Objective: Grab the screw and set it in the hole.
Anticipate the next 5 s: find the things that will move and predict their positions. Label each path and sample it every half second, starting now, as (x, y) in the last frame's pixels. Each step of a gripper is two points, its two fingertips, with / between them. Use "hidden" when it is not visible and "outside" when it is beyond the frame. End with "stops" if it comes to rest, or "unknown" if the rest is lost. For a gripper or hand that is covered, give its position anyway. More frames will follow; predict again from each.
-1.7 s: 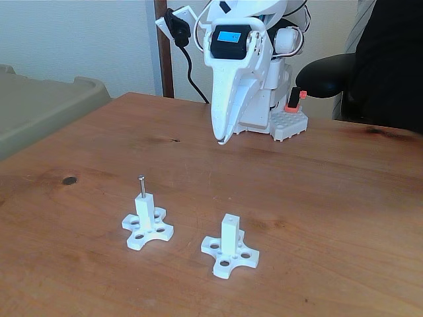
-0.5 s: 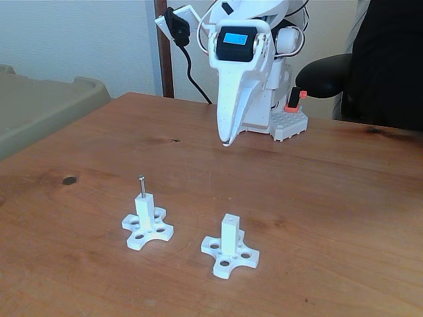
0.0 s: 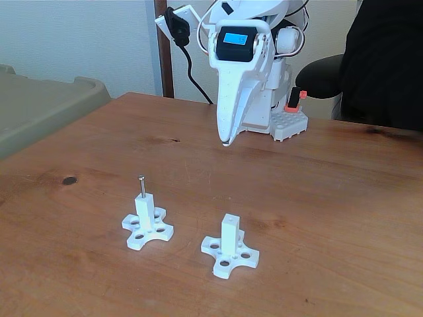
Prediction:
gripper: (226, 142)/(226, 142) (227, 144)/(227, 144) (226, 123)/(226, 123) (214, 99)/(214, 99) (195, 100)/(195, 100) (162, 106)/(162, 106) (151, 128)/(145, 129) (152, 136)/(139, 141) (154, 147)/(138, 154) (157, 158)/(141, 167) (153, 167)/(135, 177)

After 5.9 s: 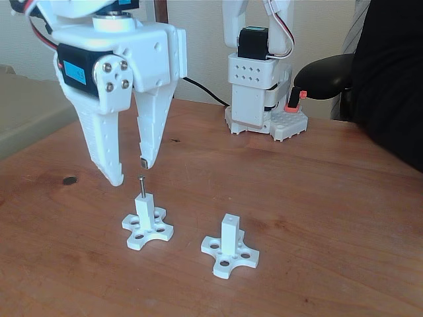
gripper: (145, 172)/(124, 183) (150, 172)/(130, 184) (153, 175)/(133, 187) (153, 180)/(133, 193) (153, 184)/(133, 198) (153, 184)/(136, 196) (154, 186)/(138, 196) (151, 188)/(136, 198) (150, 187)/(140, 195) (150, 188)/(140, 194) (150, 187)/(143, 192)

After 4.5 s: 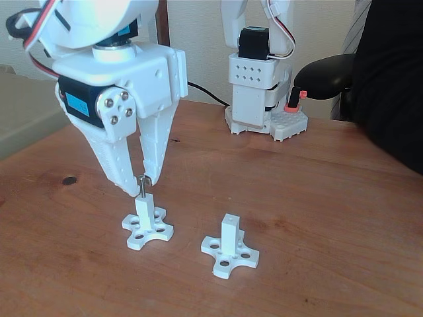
silver metal screw: (142, 188) (143, 187) (143, 187) (143, 187) (146, 186) (155, 183) (193, 178) (225, 189) (233, 204) stops
gripper: (150, 188)/(140, 194) (150, 187)/(143, 192) (146, 190)/(143, 192) (144, 191)/(142, 192) (134, 192)/(132, 193) (150, 185)/(148, 186) (192, 173)/(191, 174) (234, 185)/(233, 186) (240, 205)/(239, 206) stops

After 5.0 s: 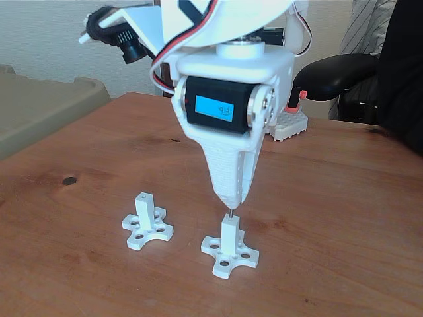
gripper: (239, 207)/(238, 209) (239, 207)/(238, 209) (235, 207)/(234, 208) (240, 207)/(239, 209) (240, 213)/(239, 215) (239, 215)/(238, 216) (240, 213)/(238, 216) (240, 214)/(235, 221) (230, 208)/(219, 222) (204, 178)/(190, 188) (214, 138)/(214, 138)

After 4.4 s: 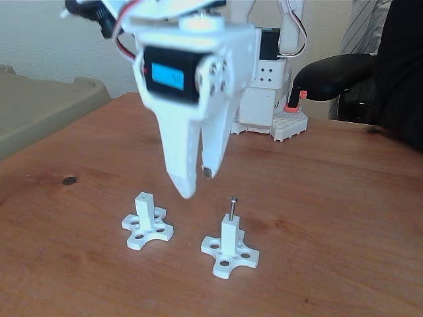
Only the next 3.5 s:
gripper: (211, 189)/(195, 202) (210, 146)/(210, 146) (229, 137)/(229, 137) (223, 150)/(223, 150) (217, 140)/(217, 140) stops

